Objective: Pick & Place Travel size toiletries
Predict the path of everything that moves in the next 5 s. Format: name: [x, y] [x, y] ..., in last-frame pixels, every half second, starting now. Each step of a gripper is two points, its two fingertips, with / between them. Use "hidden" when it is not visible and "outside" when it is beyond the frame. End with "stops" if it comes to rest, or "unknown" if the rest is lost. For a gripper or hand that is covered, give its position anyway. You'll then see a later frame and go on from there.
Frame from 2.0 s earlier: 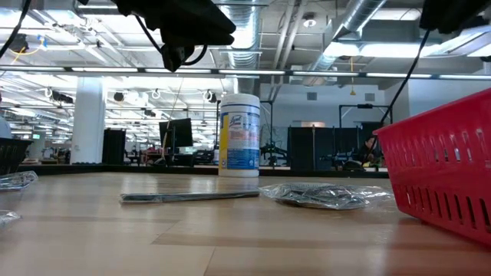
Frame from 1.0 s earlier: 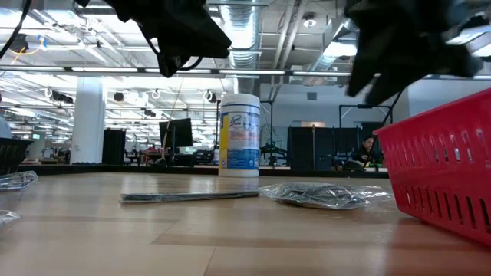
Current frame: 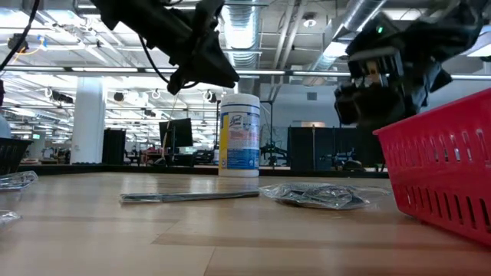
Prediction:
black item in clear plastic bag: [324, 195] [324, 195] [324, 195] [323, 196] [319, 197] [318, 198] [318, 198] [316, 198] [314, 199] [312, 199] [309, 185]
robot's right gripper: [353, 161]/[359, 175] [338, 188]/[345, 202] [318, 188]/[324, 201] [316, 191]/[322, 206] [310, 194]/[316, 208] [301, 194]/[307, 207] [293, 203]/[299, 218] [307, 207]/[312, 220] [308, 212]/[311, 223] [309, 218]/[309, 218] [296, 184]/[296, 184]

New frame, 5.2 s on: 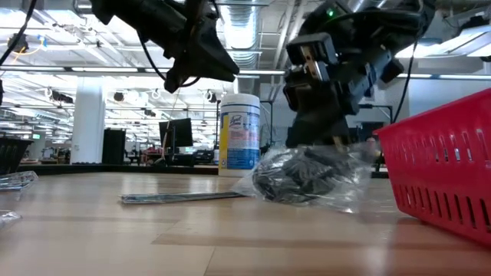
black item in clear plastic bag: [307, 176] [302, 173] [298, 169] [297, 168] [295, 165] [294, 164] [292, 163] [274, 140] [232, 86] hidden hidden
robot's left gripper: [235, 79]/[238, 73] [200, 129]/[204, 118] [224, 109]/[226, 97] [242, 147]/[247, 106] [260, 142]/[262, 106] [264, 136]/[264, 108] [259, 158]/[260, 130] [269, 137]/[269, 130] [231, 93]/[230, 89] outside outside
robot's right gripper: [287, 158]/[287, 158] [281, 152]/[281, 152] [275, 146]/[275, 146] [273, 142]/[273, 142] [270, 138]/[270, 138] [269, 138]/[269, 138] [269, 138]/[269, 138] [268, 138]/[268, 138] [263, 108]/[269, 122] [261, 89]/[270, 113] [259, 92]/[267, 112]

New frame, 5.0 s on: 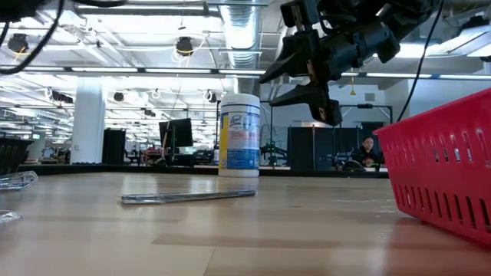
robot's left gripper: outside outside outside outside outside outside outside outside outside outside outside/[26, 35]
robot's right gripper: [259, 92]/[267, 112] [258, 91]/[266, 111] [258, 91]/[266, 111] [258, 91]/[266, 111] [265, 82]/[271, 104] [271, 69]/[273, 92] [274, 61]/[274, 84] [272, 58]/[273, 81] [271, 56]/[272, 80] [272, 56]/[272, 80] [277, 27]/[274, 55]

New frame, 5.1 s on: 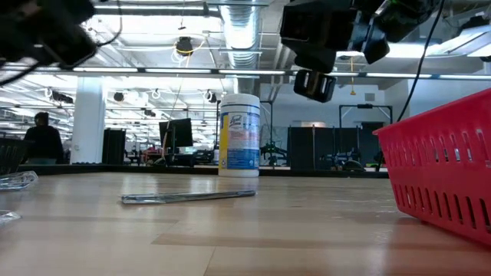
small toiletry in clear wrapper: [6, 182] [6, 182] [6, 182] [6, 182] [6, 182] [37, 183] [76, 183] [101, 182] stops
robot's left gripper: [34, 57]/[66, 40] [108, 72]/[119, 56] [32, 99]/[32, 99] [39, 105]/[39, 105] outside [41, 176]/[41, 176] [121, 151]/[121, 151] [121, 129]/[120, 125] [111, 165]/[111, 165] [102, 178]/[103, 181] [96, 195]/[93, 199]
robot's right gripper: [283, 22]/[279, 51] [288, 19]/[285, 41] [263, 49]/[264, 61] [254, 62]/[255, 72] [253, 63]/[255, 74] [251, 55]/[253, 66] stops

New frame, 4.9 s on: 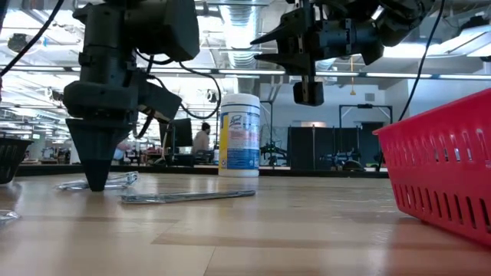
small toiletry in clear wrapper: [99, 182] [105, 178] [135, 133] [181, 60] [217, 2] hidden hidden hidden hidden hidden hidden
robot's left gripper: [96, 194]/[94, 199] [107, 189]/[107, 189] [126, 166]/[126, 165] [202, 80]/[204, 75] outside outside outside outside outside outside outside
robot's right gripper: [250, 53]/[252, 64] [250, 53]/[251, 64] [249, 52]/[250, 63] outside/[239, 10] outside outside outside outside outside outside outside

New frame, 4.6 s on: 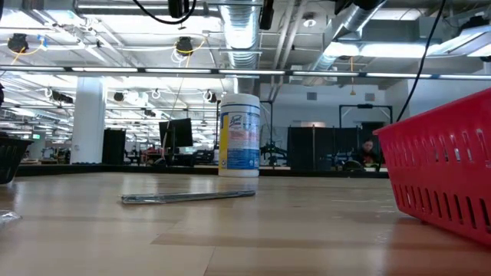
robot's left gripper: outside outside outside outside [206, 1]/outside [208, 4]/outside [224, 7]/outside [237, 4]/outside outside outside outside

